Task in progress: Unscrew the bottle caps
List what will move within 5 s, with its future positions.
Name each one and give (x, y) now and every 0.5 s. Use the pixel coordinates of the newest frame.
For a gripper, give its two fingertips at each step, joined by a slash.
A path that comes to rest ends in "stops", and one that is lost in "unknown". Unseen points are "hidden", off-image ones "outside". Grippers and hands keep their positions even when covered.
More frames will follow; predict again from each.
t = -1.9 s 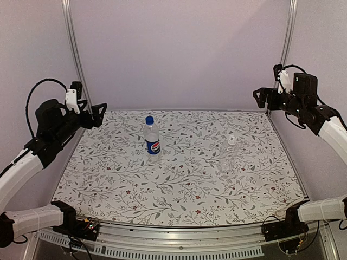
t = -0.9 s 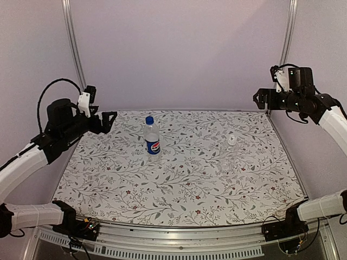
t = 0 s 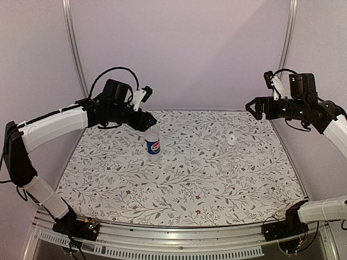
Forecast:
clear Pepsi bottle with blue cap: (152, 140) (157, 138) (165, 134) (172, 131) (176, 133) (179, 135) (180, 138) (181, 141) (181, 143) stops
robot's left gripper: (145, 116)/(156, 122) (149, 122)/(155, 125) (150, 121)/(155, 124) (156, 106)/(158, 109) (163, 114)/(164, 118) (160, 112)/(161, 116) (161, 111)/(163, 117) (165, 102)/(164, 112) (170, 104)/(166, 112) (170, 104)/(166, 111) (169, 105)/(168, 109)
robot's right gripper: (246, 107)/(264, 105) (245, 109)/(262, 107) (241, 111)/(259, 108) (204, 117)/(216, 105) (170, 155)/(177, 136) (173, 149)/(177, 134) (173, 150)/(176, 140) (172, 152)/(173, 144) (172, 153)/(172, 145) stops

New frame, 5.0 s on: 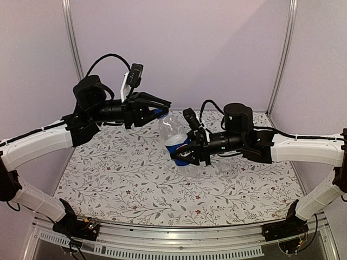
clear Pepsi bottle with blue cap: (179, 144) (180, 127) (182, 131) (183, 140) (182, 149) (181, 153) (182, 153) (182, 151) (182, 151) (181, 144) (183, 131)
robot's left gripper: (169, 105)/(168, 109) (164, 98)/(169, 98) (164, 99)/(171, 98) (157, 91)/(167, 97) (169, 105)/(165, 118) (172, 111)/(165, 121) (173, 118)/(167, 127) (173, 118)/(168, 127) (172, 115)/(168, 123) (170, 109)/(170, 114) (168, 97)/(174, 97)
robot's right gripper: (171, 154)/(172, 147) (175, 136)/(180, 129) (176, 138)/(182, 130) (177, 152)/(179, 142) (177, 162)/(175, 152) (177, 166)/(173, 156) (177, 167)/(173, 157) (177, 165)/(174, 156) (177, 165)/(174, 155) (175, 156)/(174, 147) (177, 137)/(182, 129)

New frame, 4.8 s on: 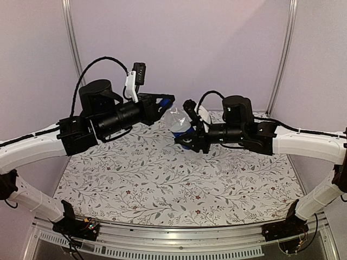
clear Pepsi bottle with blue cap: (182, 130) (186, 133) (186, 143) (185, 149) (184, 150) (184, 150) (184, 150) (183, 146) (182, 140) (182, 140) (182, 146)
robot's left gripper: (168, 98)/(173, 99) (166, 98)/(178, 99) (160, 91)/(168, 100) (171, 104)/(165, 120) (174, 108)/(167, 120) (174, 110)/(168, 121) (173, 112)/(169, 119) (173, 112)/(171, 117) (167, 103)/(171, 104) (162, 103)/(173, 104) (159, 96)/(168, 106)
robot's right gripper: (176, 139)/(181, 130) (179, 142)/(184, 133) (180, 155)/(181, 146) (180, 161)/(177, 152) (180, 165)/(176, 155) (180, 164)/(176, 155) (179, 164)/(175, 155) (177, 161)/(175, 152) (176, 148)/(179, 139) (176, 149)/(178, 140) (176, 159)/(176, 150)

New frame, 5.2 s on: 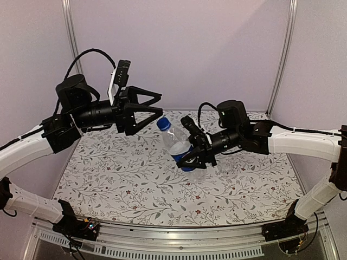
clear Pepsi bottle with blue cap: (182, 150) (183, 152) (183, 153) (183, 153) (183, 153) (183, 153) (180, 149) (178, 139) (180, 144) (181, 151) (182, 154)
robot's left gripper: (160, 97)/(161, 111) (173, 110)/(166, 128) (175, 113)/(168, 128) (174, 117)/(169, 128) (173, 118)/(169, 127) (171, 119)/(169, 125) (167, 115)/(166, 120) (161, 111)/(165, 111) (159, 111)/(166, 112) (156, 104)/(166, 115) (162, 108)/(158, 128)
robot's right gripper: (178, 164)/(176, 155) (180, 167)/(175, 157) (180, 169)/(175, 160) (180, 169)/(175, 160) (180, 169)/(174, 160) (179, 169)/(174, 160) (175, 161)/(173, 152) (174, 149)/(177, 140) (174, 153)/(177, 143) (176, 164)/(176, 155) (179, 169)/(175, 160)

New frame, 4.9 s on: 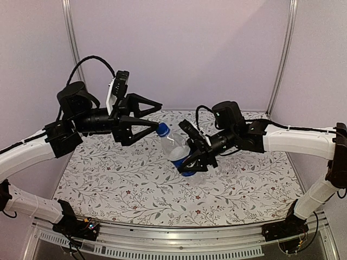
clear Pepsi bottle with blue cap: (182, 154) (183, 155) (183, 155) (182, 152) (178, 143) (176, 139) (177, 144) (179, 152) (180, 155) stops
robot's left gripper: (160, 106)/(158, 125) (171, 118)/(163, 134) (172, 119)/(166, 132) (170, 120)/(167, 126) (162, 110)/(164, 112) (157, 110)/(161, 110) (148, 101)/(158, 106) (155, 106)/(155, 125) (168, 114)/(163, 133) (168, 116)/(163, 129) (169, 118)/(165, 129)
robot's right gripper: (179, 169)/(175, 160) (181, 170)/(175, 161) (181, 171)/(174, 162) (179, 169)/(174, 161) (173, 154)/(174, 145) (172, 149)/(176, 140) (174, 160)/(176, 151) (176, 168)/(173, 160) (179, 170)/(173, 162) stops

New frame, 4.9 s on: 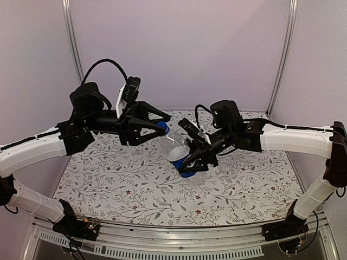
clear Pepsi bottle with blue cap: (181, 155) (181, 155) (177, 149) (175, 141) (174, 136) (175, 141) (175, 147) (176, 154) (178, 157) (179, 157) (177, 154)
robot's left gripper: (169, 117)/(164, 129) (168, 119)/(165, 127) (166, 120)/(165, 126) (155, 110)/(157, 112) (153, 110)/(158, 110) (156, 111)/(161, 111) (155, 108)/(165, 111) (154, 106)/(154, 123) (162, 119)/(157, 136) (163, 124)/(159, 135) (160, 120)/(159, 125)
robot's right gripper: (179, 170)/(173, 162) (178, 170)/(173, 162) (175, 167)/(172, 159) (171, 149)/(175, 140) (173, 147)/(177, 137) (172, 153)/(175, 144) (173, 159)/(174, 149) (175, 167)/(172, 158) (177, 172)/(173, 163) (177, 172)/(173, 163) (175, 167)/(172, 158)

